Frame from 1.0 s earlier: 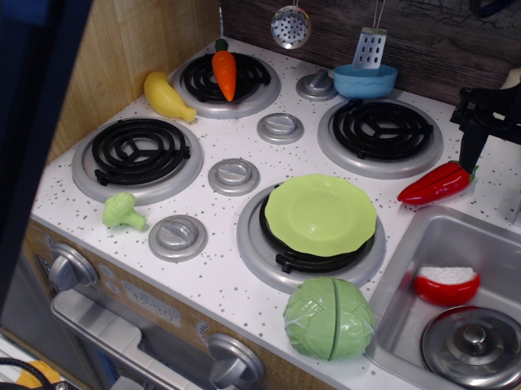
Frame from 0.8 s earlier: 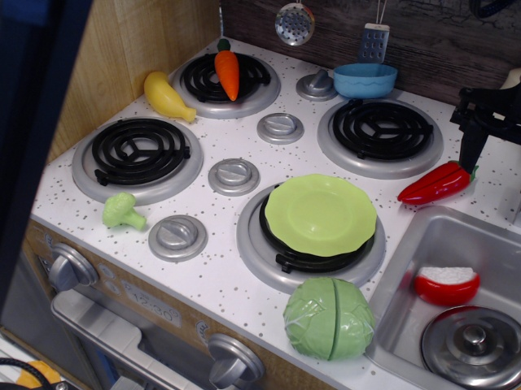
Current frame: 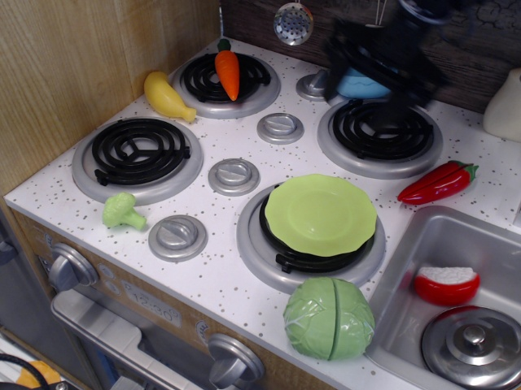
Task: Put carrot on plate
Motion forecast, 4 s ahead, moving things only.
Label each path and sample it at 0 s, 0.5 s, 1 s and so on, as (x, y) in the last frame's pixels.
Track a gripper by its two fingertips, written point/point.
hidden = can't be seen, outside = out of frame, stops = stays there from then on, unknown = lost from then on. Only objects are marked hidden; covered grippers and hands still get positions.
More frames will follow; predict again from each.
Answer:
orange toy carrot: (227, 71) (226, 71) (225, 71) (227, 71) (227, 71) (227, 71) (228, 76) (237, 74) (278, 76)
black robot gripper: (328, 99)/(383, 127) (239, 59)/(282, 88) (206, 48)/(247, 75) (215, 63)/(258, 85) (217, 70)/(257, 89) (204, 85)/(246, 99) (208, 91)/(240, 100) (220, 90)/(247, 97) (256, 93)/(286, 102)

